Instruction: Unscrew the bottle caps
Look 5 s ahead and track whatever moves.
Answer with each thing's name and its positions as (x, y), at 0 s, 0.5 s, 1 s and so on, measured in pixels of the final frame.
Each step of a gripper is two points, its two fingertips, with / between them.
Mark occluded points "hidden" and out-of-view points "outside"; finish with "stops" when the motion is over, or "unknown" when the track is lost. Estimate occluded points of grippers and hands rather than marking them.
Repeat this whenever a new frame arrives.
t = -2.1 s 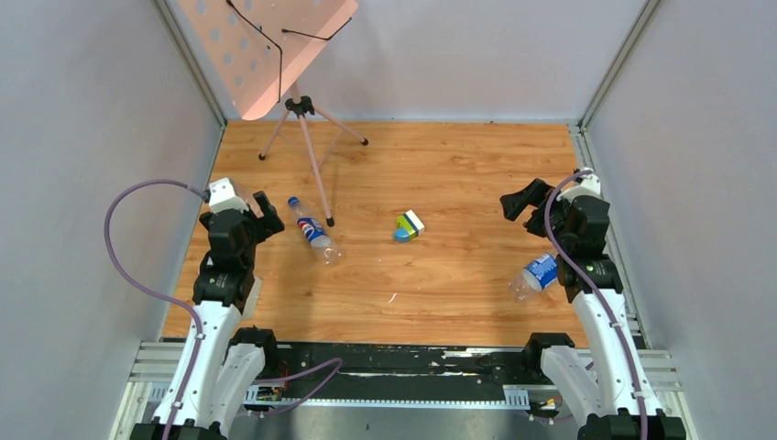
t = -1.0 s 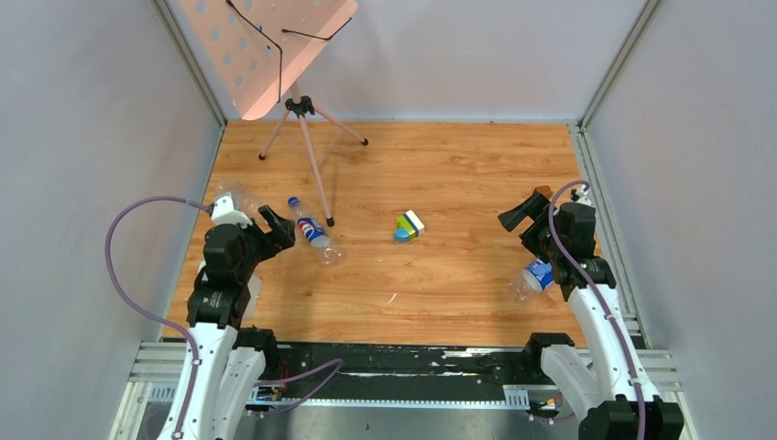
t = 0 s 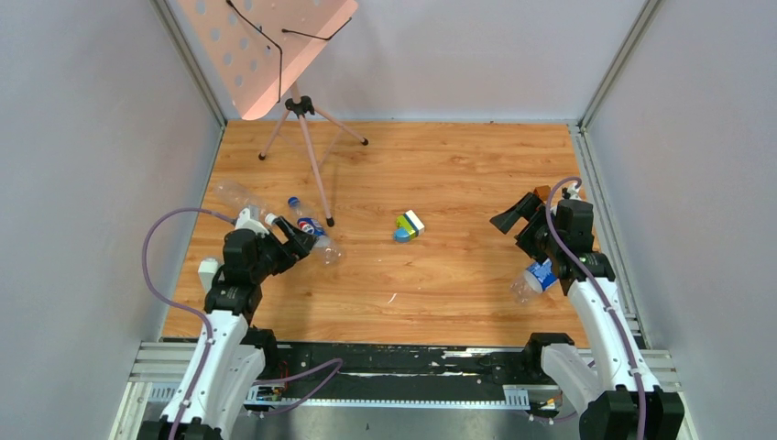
clear Pepsi bottle with blue cap: (316, 233) (316, 233) (315, 234) (312, 234) (312, 231) (312, 228) (316, 230) (322, 234) (327, 237) (332, 241) (338, 245)
robot's left gripper: (294, 251)/(315, 236) (290, 245)/(311, 229) (304, 247)/(325, 233) (299, 247)/(315, 239) (302, 255)/(323, 246) (305, 251)/(322, 243) (307, 251)/(321, 244) (321, 267)/(333, 263) (361, 276)/(371, 280) (389, 272)/(398, 281) (396, 276)/(404, 286)
robot's right gripper: (493, 219)/(517, 240) (490, 222)/(515, 243) (490, 225)/(515, 247) (490, 227)/(515, 249) (490, 229)/(514, 251) (489, 230)/(514, 252) (482, 233)/(506, 254) (469, 229)/(489, 243) (454, 231)/(466, 240) (435, 233)/(445, 243) (437, 227)/(445, 236)

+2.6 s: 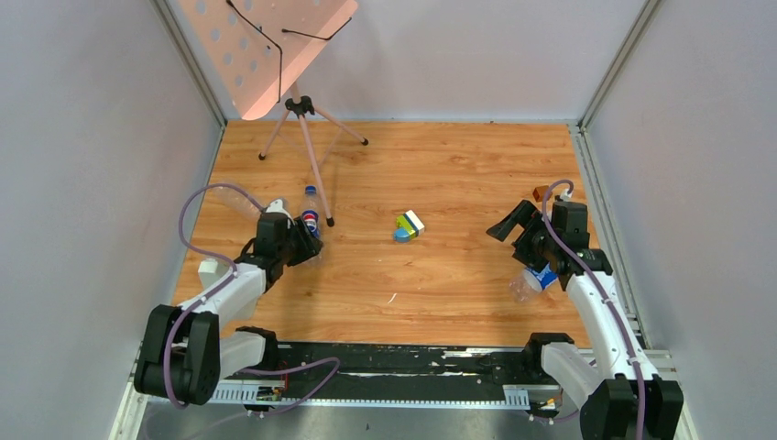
clear Pepsi bottle with blue cap: (312, 227) (317, 231) (323, 235) (328, 238) (334, 242) (339, 245) (344, 249) (350, 253) (355, 256) (360, 260) (366, 263)
green, white and blue toy block stack: (409, 226) (409, 223) (409, 220) (408, 216) (408, 213) (408, 210) (408, 207) (408, 203) (407, 200) (407, 197) (407, 194)
robot's left gripper: (307, 250)/(321, 244) (310, 252)/(324, 247) (327, 268)/(339, 266) (369, 273)/(379, 279) (391, 276)/(400, 285) (396, 277)/(404, 287) (397, 272)/(410, 288) (416, 265)/(431, 281) (409, 269)/(418, 277) (399, 271)/(407, 279) (356, 256)/(366, 262)
robot's right gripper: (489, 231)/(513, 253) (477, 234)/(500, 253) (467, 228)/(486, 241) (445, 235)/(457, 243) (435, 230)/(445, 240) (438, 228)/(444, 234) (439, 231)/(444, 236) (436, 238)/(442, 243) (435, 240)/(443, 247) (435, 239)/(447, 250) (423, 235)/(436, 249)

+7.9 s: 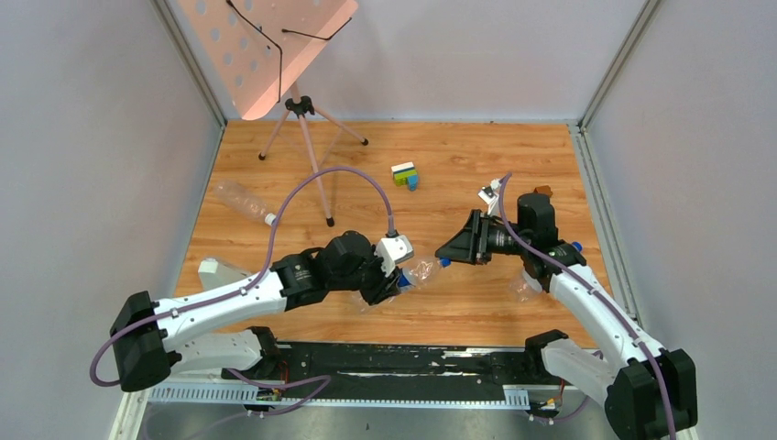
clear Pepsi bottle with blue cap: (397, 284) (395, 281) (392, 276) (388, 274) (379, 274) stops
robot's left gripper: (394, 281)/(400, 291) (385, 260)/(402, 290) (395, 252)/(412, 277) (399, 264)/(404, 272) (386, 264)/(390, 275) (388, 263)/(392, 274) (386, 266)/(390, 276) (386, 265)/(390, 276) (386, 265)/(390, 275) (383, 259)/(395, 281) (388, 271)/(392, 279)
robot's right gripper: (435, 253)/(440, 255) (433, 254)/(437, 255) (430, 248)/(434, 250) (430, 244)/(438, 247) (434, 239)/(441, 244) (426, 246)/(431, 251) (421, 251)/(424, 255) stops

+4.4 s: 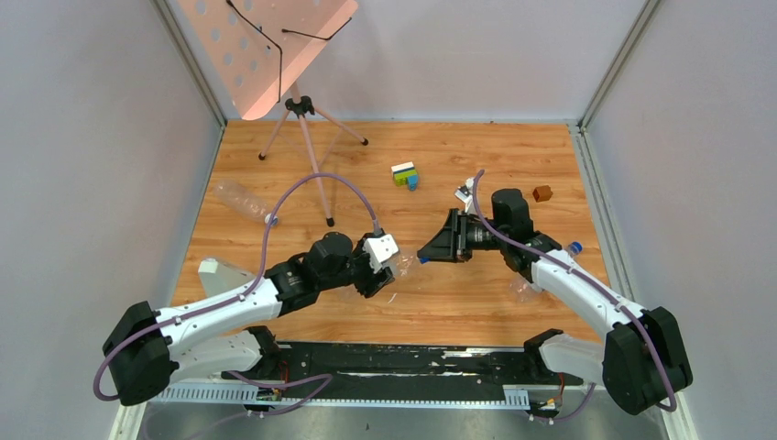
robot's left gripper: (384, 259)/(394, 279) (388, 271)/(391, 278) (395, 272)/(398, 281) (384, 267)/(388, 276) (380, 264)/(385, 273) (380, 264)/(385, 273) (386, 271)/(389, 280) (389, 285)/(391, 294) (384, 275)/(388, 284) (383, 267)/(387, 276) (381, 266)/(385, 275)

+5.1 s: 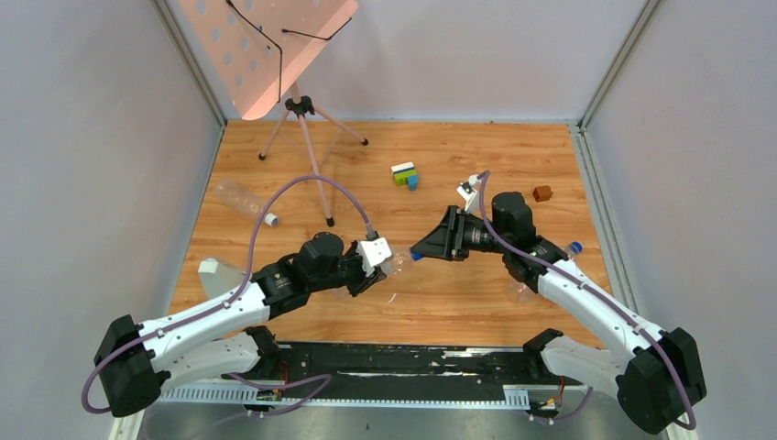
clear Pepsi bottle with blue cap: (373, 275) (373, 276) (377, 282) (379, 287) (379, 268) (382, 265) (384, 262) (387, 259) (391, 260) (397, 264) (402, 266)
robot's left gripper: (381, 266)/(385, 276) (382, 268)/(387, 278) (387, 281)/(390, 290) (393, 291)/(394, 299) (394, 261)/(400, 268) (392, 247)/(401, 252) (393, 246)/(401, 251) (393, 246)/(402, 251) (399, 249)/(405, 254) (413, 255)/(414, 262) (419, 265)/(417, 272)
robot's right gripper: (412, 248)/(418, 250) (413, 253)/(418, 252) (416, 264)/(418, 256) (422, 269)/(422, 258) (418, 220)/(431, 218) (400, 209)/(413, 212) (396, 198)/(408, 201) (395, 199)/(403, 200) (398, 203)/(405, 203) (404, 212)/(407, 206) (419, 222)/(419, 211)

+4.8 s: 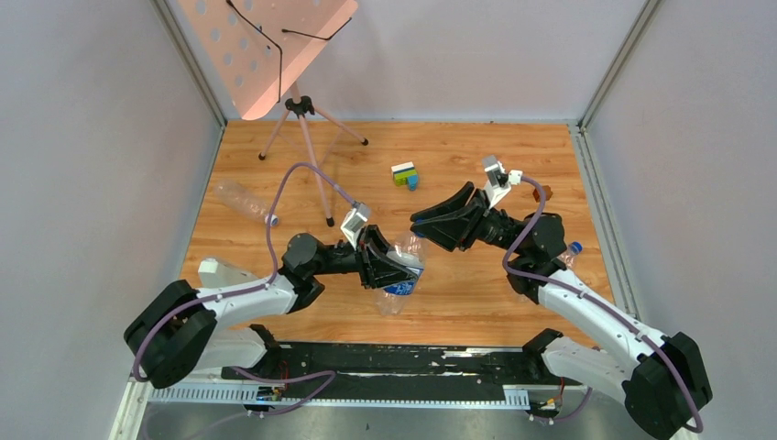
clear Pepsi bottle with blue cap: (402, 271) (403, 255) (398, 255) (397, 254) (396, 254) (397, 256) (404, 270) (409, 280) (406, 263) (403, 256) (400, 253)
robot's left gripper: (418, 265)/(417, 273) (416, 248)/(419, 256) (409, 245)/(417, 251) (406, 243)/(414, 249) (406, 244)/(414, 250) (408, 243)/(416, 249) (418, 261)/(420, 270) (426, 279)/(425, 288) (423, 257)/(425, 266) (418, 251)/(425, 258) (411, 244)/(419, 251)
robot's right gripper: (411, 224)/(411, 216) (432, 199)/(438, 194) (416, 201)/(427, 199) (416, 202)/(424, 201) (413, 202)/(423, 203) (414, 202)/(419, 201) (418, 229)/(417, 221) (423, 249)/(419, 238) (437, 224)/(440, 206) (418, 203)/(430, 198) (416, 198)/(430, 198)

